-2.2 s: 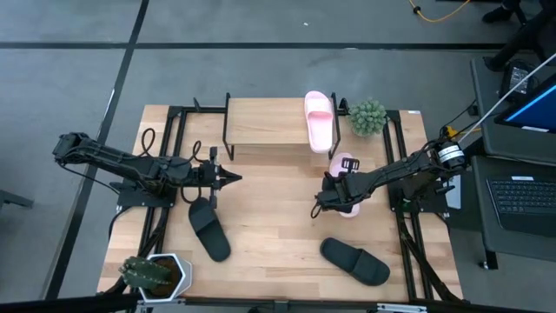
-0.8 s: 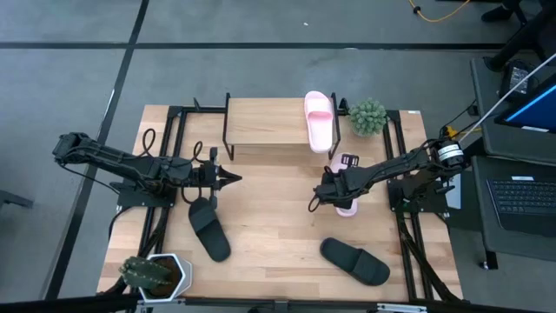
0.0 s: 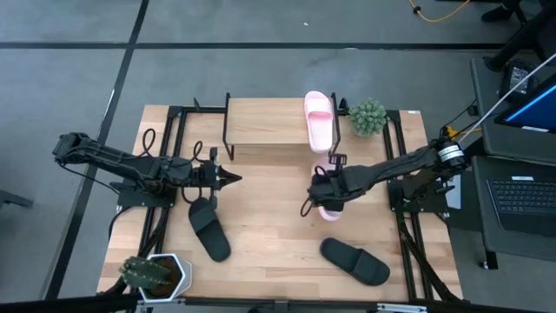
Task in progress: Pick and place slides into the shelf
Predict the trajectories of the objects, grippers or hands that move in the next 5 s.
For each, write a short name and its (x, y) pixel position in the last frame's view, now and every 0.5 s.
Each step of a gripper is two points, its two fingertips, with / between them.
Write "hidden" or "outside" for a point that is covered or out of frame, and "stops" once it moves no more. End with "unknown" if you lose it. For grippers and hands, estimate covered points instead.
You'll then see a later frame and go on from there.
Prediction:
pink slide sandal: (327, 189) (309, 186) (295, 164) (288, 134) (292, 119) stops
robot's right gripper: (328, 178)/(328, 178) (308, 174)/(308, 174) (294, 153)/(294, 153) (289, 119)/(289, 119) (291, 109)/(291, 109) (291, 109)/(291, 108) (293, 106)/(293, 105) stops

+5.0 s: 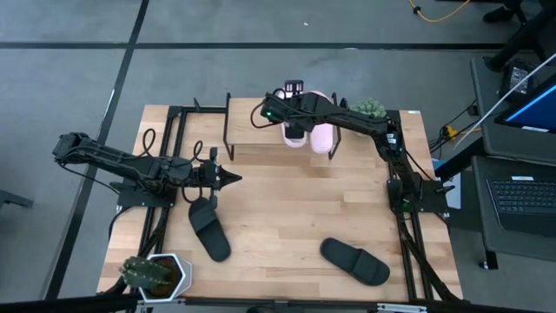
robot's right gripper: (292, 104)/(292, 104) (291, 103)/(291, 103) (292, 105)/(292, 105) (291, 106)/(291, 106) (291, 107)/(291, 106) (291, 110)/(291, 105) (288, 110)/(288, 102) (297, 120)/(297, 120) (296, 133)/(296, 133) (297, 139)/(297, 139) (293, 145)/(293, 145)

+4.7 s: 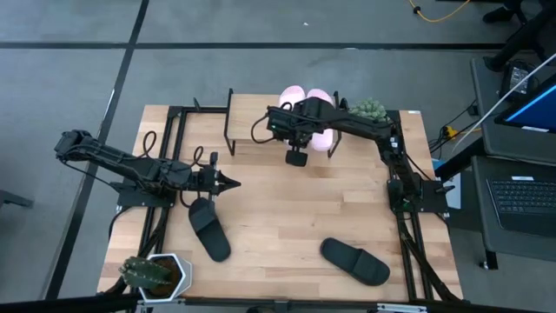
robot's right gripper: (296, 142)/(296, 142) (293, 144)/(293, 144) (292, 144)/(292, 144) (291, 145)/(291, 145) (288, 145)/(288, 145) (295, 141)/(295, 141) (301, 147)/(301, 147) (295, 144)/(295, 144) (293, 135)/(293, 135) (286, 168)/(286, 168) (291, 185)/(291, 185)

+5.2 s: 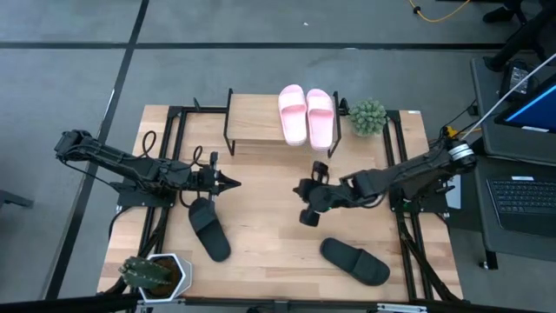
robot's right gripper: (294, 191)/(294, 191) (304, 195)/(304, 195) (306, 196)/(307, 195) (306, 196)/(306, 195) (305, 195)/(305, 194) (298, 195)/(298, 194) (317, 193)/(317, 192) (322, 214)/(322, 214) (336, 245)/(336, 245) (359, 263)/(359, 263) (361, 262)/(363, 262)

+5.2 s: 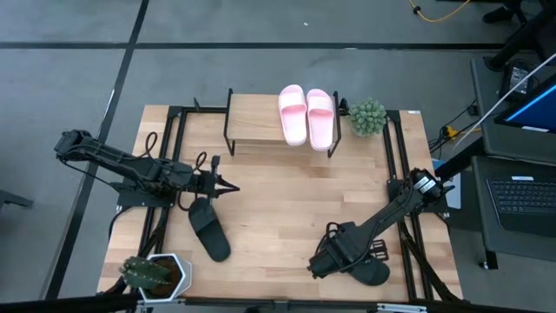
black slide sandal: (355, 262) (355, 262) (355, 262) (356, 262) (356, 262) (356, 262) (356, 262) (356, 262) (356, 262) (352, 259) (346, 253)

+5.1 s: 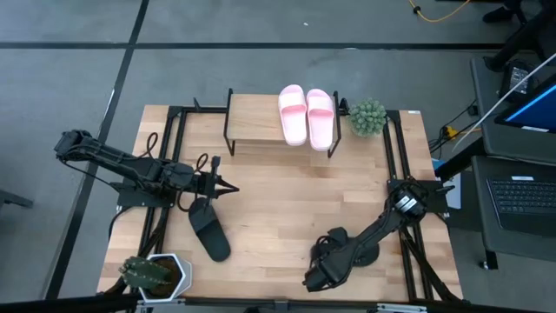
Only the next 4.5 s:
black slide sandal: (345, 252) (316, 230) (297, 211) (288, 185) (272, 163) (266, 153) (273, 142) (277, 132) (279, 123) (274, 122)
robot's right gripper: (351, 251)/(352, 251) (329, 224)/(329, 224) (306, 202)/(307, 201) (292, 174)/(292, 174) (274, 152)/(274, 151) (269, 130)/(270, 129) (273, 132)/(273, 132) (279, 125)/(279, 125) (284, 109)/(284, 109) (278, 110)/(278, 109)

